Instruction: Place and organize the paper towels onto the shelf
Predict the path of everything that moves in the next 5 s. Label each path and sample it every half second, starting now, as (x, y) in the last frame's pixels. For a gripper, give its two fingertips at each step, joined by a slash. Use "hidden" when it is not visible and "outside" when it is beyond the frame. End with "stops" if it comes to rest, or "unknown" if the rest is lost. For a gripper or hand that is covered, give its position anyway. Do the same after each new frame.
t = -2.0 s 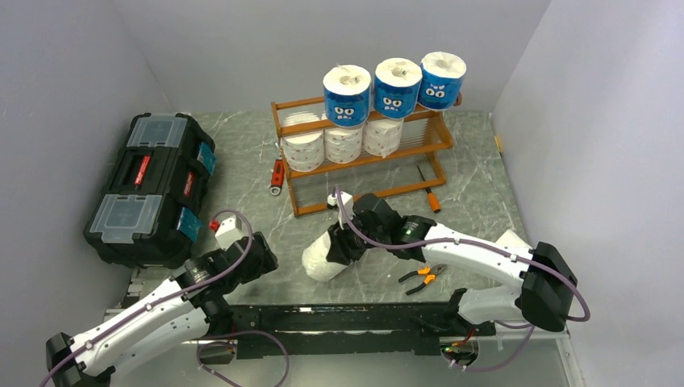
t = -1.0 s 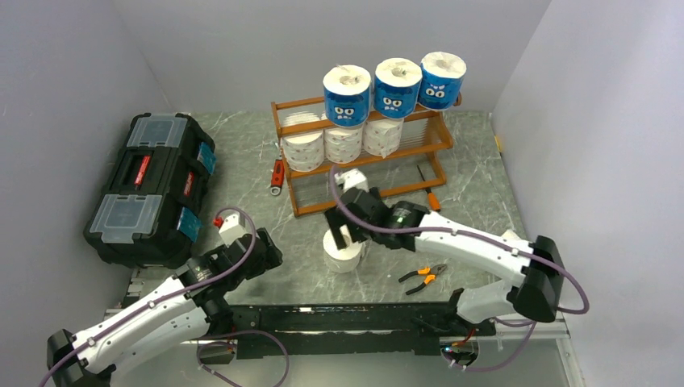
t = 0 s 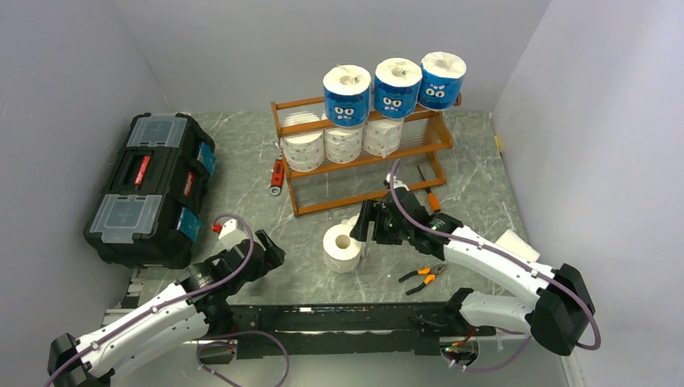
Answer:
white paper towel roll: (343, 248) (343, 248) (343, 248) (343, 248) (342, 248) (340, 236) (337, 219) (328, 209) (319, 203) (318, 194) (318, 187)
robot's right gripper: (351, 233)/(374, 235) (347, 236)/(366, 235) (348, 238)/(364, 238) (350, 238)/(361, 237) (350, 238)/(359, 238) (349, 229)/(358, 229) (350, 206)/(359, 208) (337, 201)/(345, 204) (327, 195)/(335, 198) (327, 184)/(335, 187) (325, 177)/(333, 180)

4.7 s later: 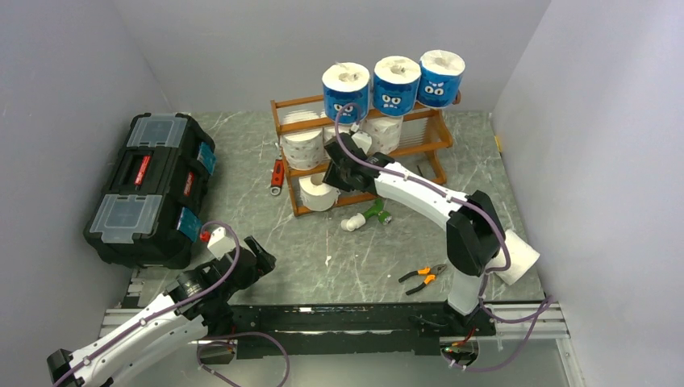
robot's right gripper: (326, 179)/(335, 182) (325, 176)/(333, 179) (324, 176)/(332, 179) (323, 177)/(336, 182) (320, 177)/(335, 184) (319, 184)/(336, 191) (319, 190)/(337, 195) (351, 213)/(367, 212) (333, 216)/(351, 207) (322, 215)/(340, 204) (313, 205)/(330, 195)

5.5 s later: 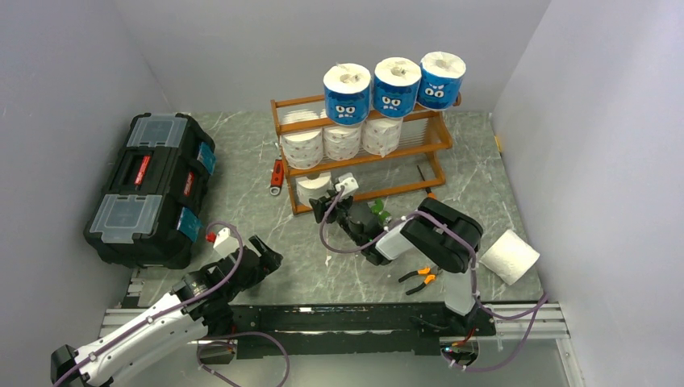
robot's left gripper: (258, 271)/(280, 256) (255, 272)/(277, 257) (253, 272)/(275, 257) (253, 273)/(275, 257) (253, 273)/(275, 257) (253, 273)/(275, 258) (253, 274)/(275, 258) (261, 271)/(283, 257) (266, 269)/(288, 255) (271, 264)/(294, 253) (280, 264)/(303, 256)
robot's right gripper: (309, 200)/(325, 192) (307, 200)/(323, 192) (306, 199)/(322, 191) (304, 197)/(321, 189) (303, 195)/(320, 188) (305, 203)/(327, 193) (318, 200)/(344, 189) (380, 209)/(408, 217) (424, 202)/(449, 223) (485, 197)/(503, 228) (497, 205)/(515, 238)

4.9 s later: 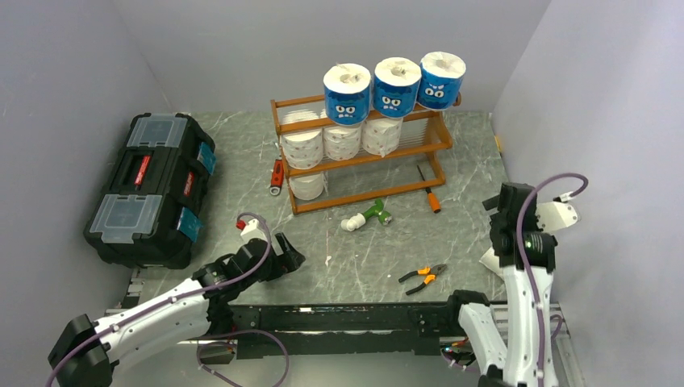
robot's left gripper: (280, 265)/(303, 257) (280, 263)/(302, 256) (275, 267)/(298, 260) (272, 269)/(295, 261) (269, 270)/(293, 260) (260, 267)/(285, 260) (249, 254)/(278, 248) (258, 248)/(285, 244) stops
robot's right gripper: (499, 206)/(516, 240) (476, 194)/(498, 219) (455, 206)/(484, 218) (442, 194)/(472, 198) (428, 188)/(458, 188) (435, 186)/(464, 189) (435, 187)/(464, 190) (435, 187)/(464, 190) (434, 187)/(464, 190) (430, 175)/(460, 175) (432, 179)/(462, 173)

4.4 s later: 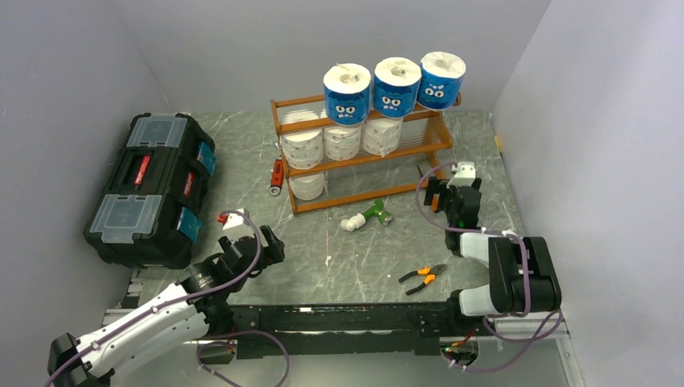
white paper towel roll: (510, 257) (510, 257) (510, 257) (510, 257) (510, 257) (510, 257) (510, 257) (510, 257) (507, 251) (502, 242) (497, 232)
robot's left gripper: (255, 250)/(282, 243) (256, 249)/(281, 242) (256, 253)/(279, 246) (263, 250)/(287, 245) (270, 247)/(294, 243) (270, 247)/(295, 243) (273, 245)/(298, 242) (277, 247)/(301, 244) (279, 249)/(303, 246) (280, 252)/(304, 249) (284, 252)/(309, 249)
robot's right gripper: (430, 185)/(459, 186) (429, 175)/(459, 169) (460, 200)/(494, 204) (514, 208)/(537, 234) (508, 217)/(521, 248) (510, 231)/(520, 263) (525, 239)/(534, 272) (520, 238)/(528, 271) (515, 232)/(525, 263) (495, 221)/(509, 249) (482, 209)/(497, 235)

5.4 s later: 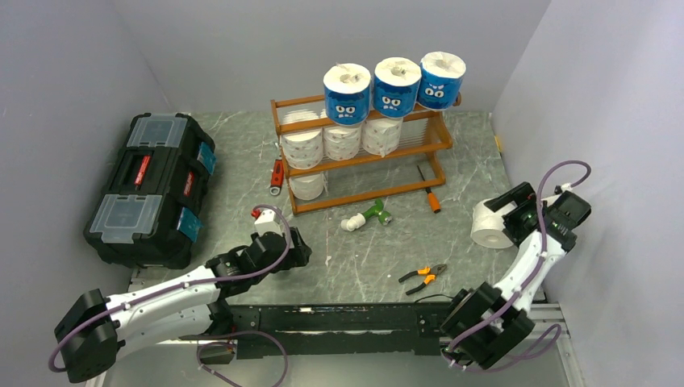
white paper towel roll: (493, 223) (493, 223) (493, 223) (474, 215) (471, 214) (480, 216) (481, 217) (482, 218) (476, 216) (468, 213) (461, 211)
robot's right gripper: (487, 203)/(504, 228) (508, 209)/(523, 238) (499, 209)/(515, 234) (468, 200)/(491, 217) (447, 199)/(473, 210) (484, 175)/(516, 188) (501, 187)/(529, 205) (483, 198)/(508, 216) (477, 200)/(502, 217) (450, 194)/(477, 203) (481, 180)/(506, 197)

